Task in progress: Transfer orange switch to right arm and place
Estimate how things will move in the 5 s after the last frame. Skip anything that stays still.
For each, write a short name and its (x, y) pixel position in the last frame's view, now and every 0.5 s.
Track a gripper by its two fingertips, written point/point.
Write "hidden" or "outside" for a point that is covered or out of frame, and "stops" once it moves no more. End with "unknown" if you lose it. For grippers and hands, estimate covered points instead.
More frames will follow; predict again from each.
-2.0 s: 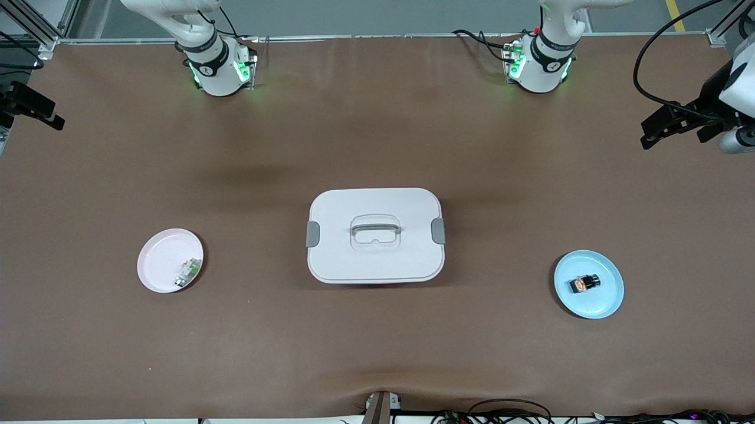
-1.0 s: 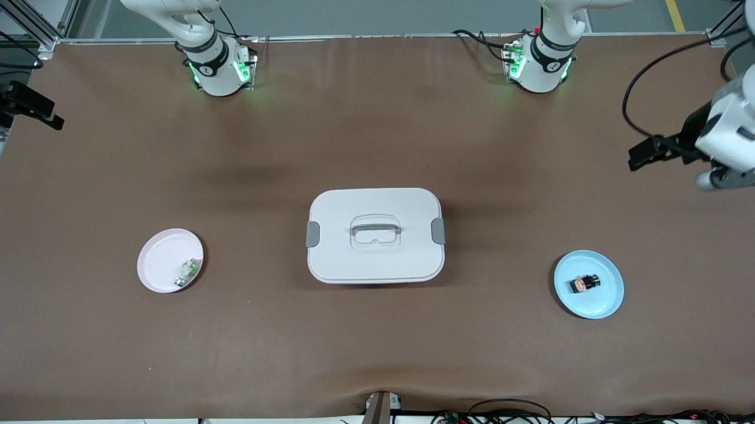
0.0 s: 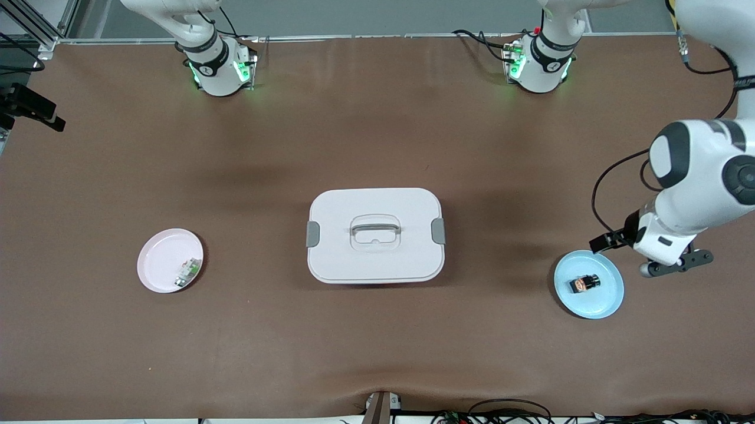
orange and black switch: (585, 284) (585, 284) (585, 284) (585, 284) (585, 284) (585, 284) (586, 284) (590, 282) (588, 274) (564, 256) (528, 237)
robot's left gripper: (595, 250)/(629, 241) (584, 274)/(616, 266) (574, 283)/(605, 275) (571, 285)/(601, 277) (573, 287)/(604, 280) (571, 288)/(602, 281) (577, 288)/(600, 283) (584, 288)/(607, 282) (583, 278)/(606, 270) (564, 261)/(585, 252) (522, 243)/(543, 229)
robot's right gripper: (15, 125)/(62, 127) (15, 125)/(63, 127) (17, 125)/(65, 127) (52, 132)/(97, 130) (88, 150)/(129, 146) (125, 163)/(161, 158) (185, 167)/(222, 166) (233, 178)/(267, 178) (248, 180)/(282, 180) stops

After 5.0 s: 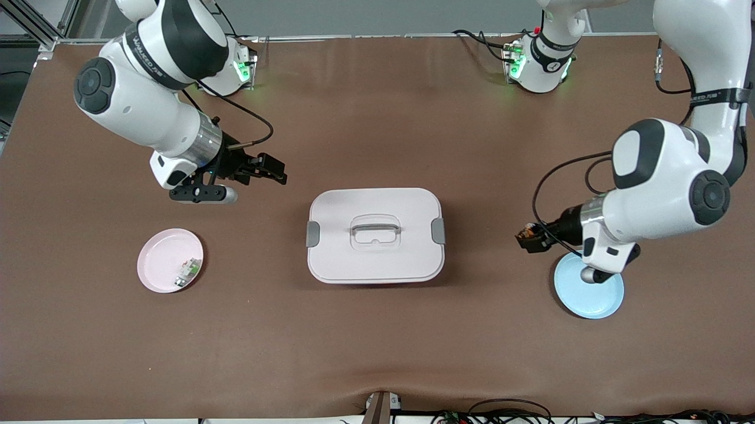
orange and black switch: (530, 238) (485, 218) (449, 204) (424, 196) (416, 194) (412, 195) stops
robot's left gripper: (523, 244)/(544, 230) (478, 227)/(498, 209) (443, 213)/(461, 192) (420, 206)/(434, 181) (414, 205)/(426, 179) (407, 206)/(418, 179) stops
robot's right gripper: (250, 181)/(284, 180) (280, 179)/(309, 180) (328, 180)/(352, 182) (361, 180)/(381, 185) (378, 180)/(398, 187) (390, 179)/(412, 184) (395, 179)/(420, 183) (396, 183)/(423, 185) (401, 186)/(424, 188) (409, 189)/(419, 190) (408, 190)/(419, 190)

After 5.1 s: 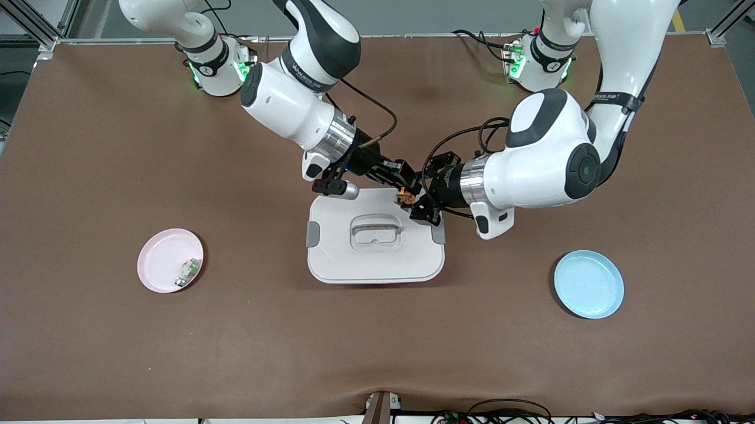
orange and black switch: (409, 197) (405, 198) (393, 199) (340, 202) (285, 204) (223, 212) (164, 209) (149, 218) (146, 230) (144, 242) (152, 249)
robot's left gripper: (405, 206)/(415, 177) (403, 211)/(417, 172) (436, 224)/(447, 184) (482, 224)/(503, 192) (557, 213)/(590, 189) (618, 198)/(660, 184) (638, 183)/(683, 174) (643, 156)/(693, 146) (635, 143)/(685, 134) stops
robot's right gripper: (409, 190)/(419, 190) (409, 190)/(419, 191) (396, 191)/(407, 190) (334, 192)/(347, 189) (273, 198)/(287, 192) (209, 211)/(221, 201) (154, 210)/(165, 198) (105, 222)/(114, 211) (108, 240)/(116, 228) (135, 245)/(141, 234) (141, 253)/(147, 242)

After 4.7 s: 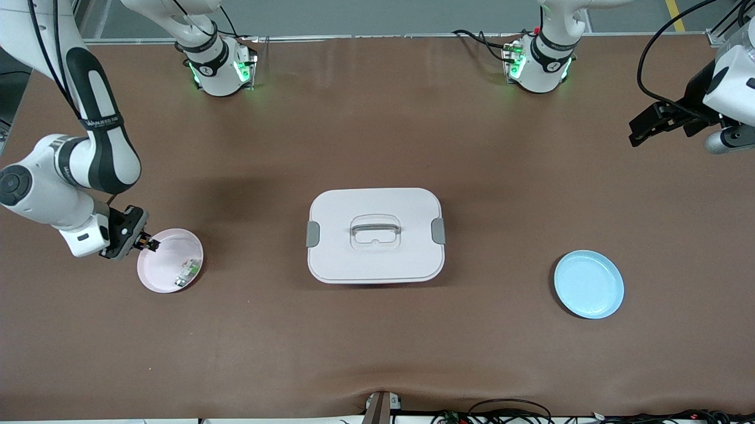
orange and black switch: (147, 244) (154, 252) (163, 253) (168, 255) stops
robot's right gripper: (138, 247)/(145, 236) (146, 255)/(152, 245) (156, 257)/(162, 246) (162, 257)/(168, 247) (161, 260)/(167, 248) (150, 271)/(167, 243) (143, 269)/(160, 241) (155, 268)/(173, 242) (141, 252)/(169, 235) (122, 230)/(155, 229) (88, 218)/(124, 222)

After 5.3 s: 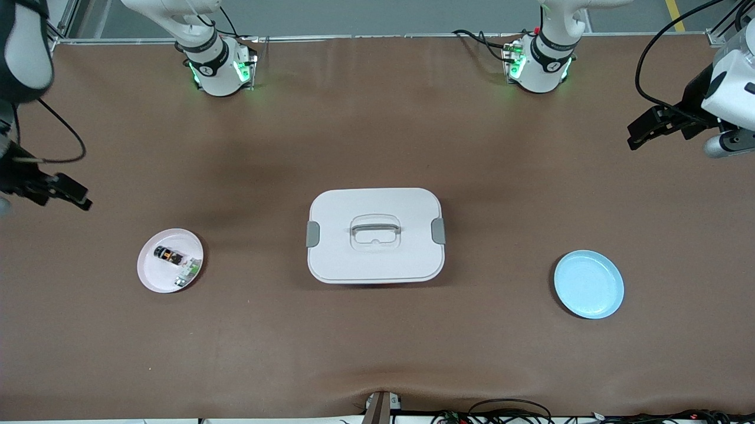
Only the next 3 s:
robot's right gripper: (48, 202)/(88, 207) (6, 162)/(51, 166) (21, 155)/(65, 160) (25, 153)/(68, 157) (28, 147)/(73, 150) (22, 133)/(69, 136) (21, 132)/(67, 135)

